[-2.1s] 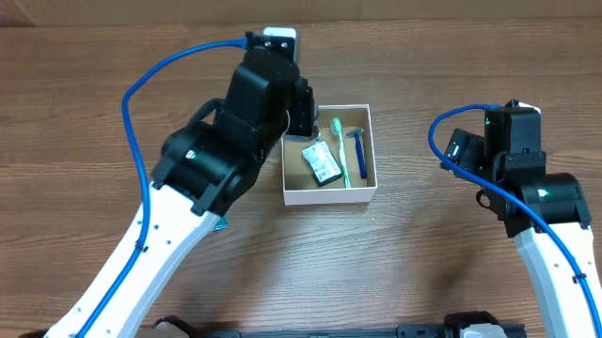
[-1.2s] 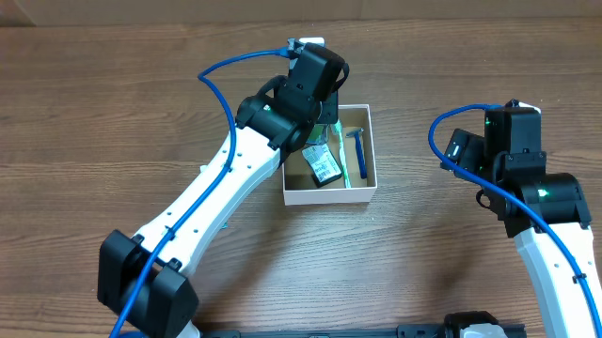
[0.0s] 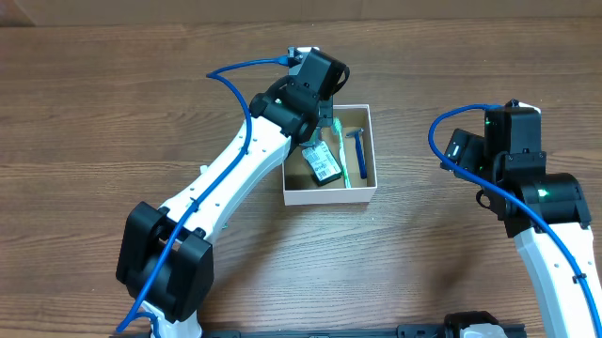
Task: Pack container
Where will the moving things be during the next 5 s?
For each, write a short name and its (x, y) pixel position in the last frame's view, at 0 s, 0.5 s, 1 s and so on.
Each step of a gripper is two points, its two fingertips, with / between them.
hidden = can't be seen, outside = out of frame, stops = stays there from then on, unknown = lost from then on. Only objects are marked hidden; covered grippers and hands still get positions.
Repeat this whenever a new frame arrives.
white cardboard box: (329, 154) (329, 154) (329, 154) (329, 154) (329, 154) (328, 153) (328, 154) (328, 158) (327, 163) (326, 165) (324, 171)
clear pump soap bottle: (309, 120) (307, 122) (308, 129) (309, 131) (311, 131) (317, 134) (338, 153) (349, 167) (347, 172) (337, 174) (309, 176)
small soap packet with white label: (322, 163) (322, 164) (328, 171) (330, 174) (330, 174) (330, 173) hidden hidden hidden hidden (322, 191)
green toothbrush: (341, 152) (341, 152) (340, 156) (340, 158) (340, 158) (343, 157) hidden hidden hidden hidden (338, 177)
blue razor: (359, 153) (359, 153) (359, 153) (359, 153) (359, 153) (359, 153) hidden hidden hidden hidden (357, 174)
robot's left gripper: (300, 99)/(314, 99) (291, 97)/(308, 96) (287, 98)/(311, 97) (290, 98)/(312, 97) (303, 99)/(316, 97) (300, 104)/(314, 103) (332, 122)/(347, 123) (351, 141)/(365, 143) (346, 153)/(360, 156) (343, 155)/(358, 158) (294, 147)/(309, 147)

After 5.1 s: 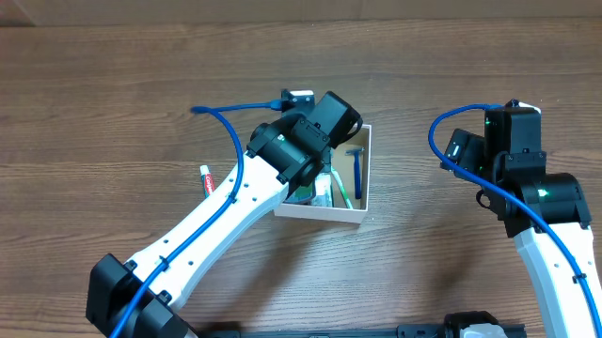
white cardboard box: (324, 172) (320, 173) (319, 173) (317, 173) (317, 173) (317, 173) (317, 173) (317, 173) (315, 174) stops
small soap packet with white label: (322, 191) (319, 192) (316, 193) (313, 193) stops
robot's left gripper: (289, 150)/(304, 149) (284, 160)/(299, 157) (286, 144)/(301, 141) (275, 140)/(288, 134) (278, 121)/(291, 113) (271, 130)/(283, 122) (281, 159)/(291, 148) (273, 164)/(282, 153) (265, 152)/(275, 141) (267, 154)/(277, 144) (260, 167)/(282, 146)

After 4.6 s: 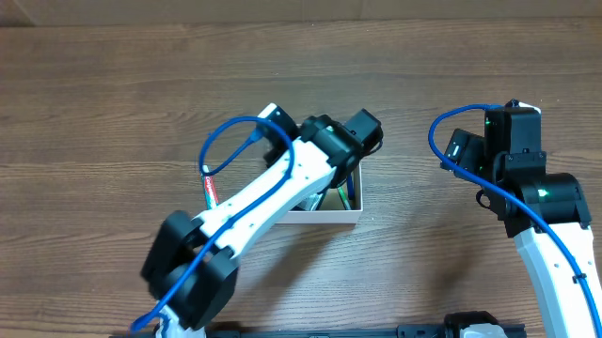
robot's left gripper: (268, 158)/(278, 148) (260, 168)/(283, 145) (258, 146)/(296, 119) (190, 109)/(240, 82) (149, 101)/(206, 89) (177, 103)/(228, 96) (186, 151)/(233, 145) (195, 194)/(238, 183) (192, 206)/(228, 194) (190, 197)/(223, 187) (203, 193)/(214, 190)

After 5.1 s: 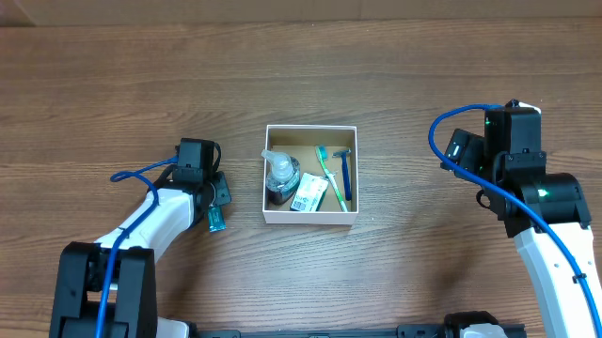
red and teal toothpaste tube: (211, 199) (209, 178) (234, 104) (323, 120) (328, 141) (333, 162) (339, 183) stops
robot's left gripper: (205, 193)/(215, 190) (204, 170)/(210, 169) (239, 96)/(247, 95) (326, 116)/(336, 116) (345, 140)/(355, 140) (327, 142)/(355, 142) (285, 94)/(329, 92) (118, 99)/(178, 69) (119, 105)/(179, 77) stops

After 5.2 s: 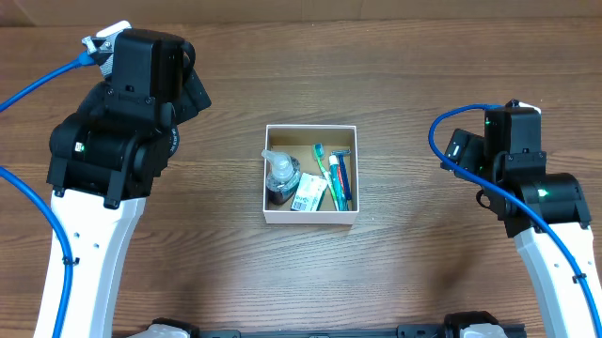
robot's left gripper: (119, 105)/(179, 77) (119, 105)/(179, 77) (119, 106)/(179, 77) (119, 106)/(179, 77) (119, 106)/(179, 77) (119, 106)/(179, 77) (119, 106)/(179, 77) (119, 106)/(179, 77) (73, 151)/(139, 115) outside outside/(95, 322)
robot's right gripper: (458, 145)/(511, 162) (464, 144)/(518, 162) (550, 179)/outside (448, 173)/(503, 166) (436, 183)/(487, 177) (421, 192)/(469, 188) stops

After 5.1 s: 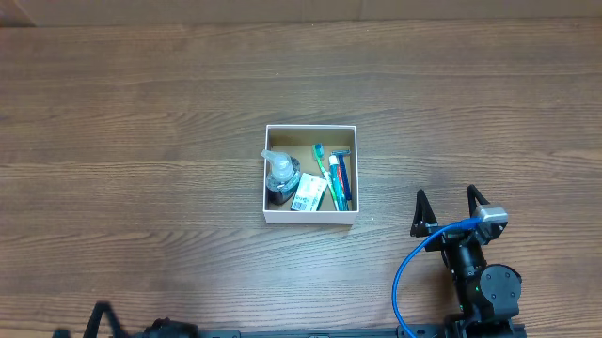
robot's left gripper: (65, 326)/(103, 300) (146, 204)/(199, 202) (171, 204)/(220, 207) stops

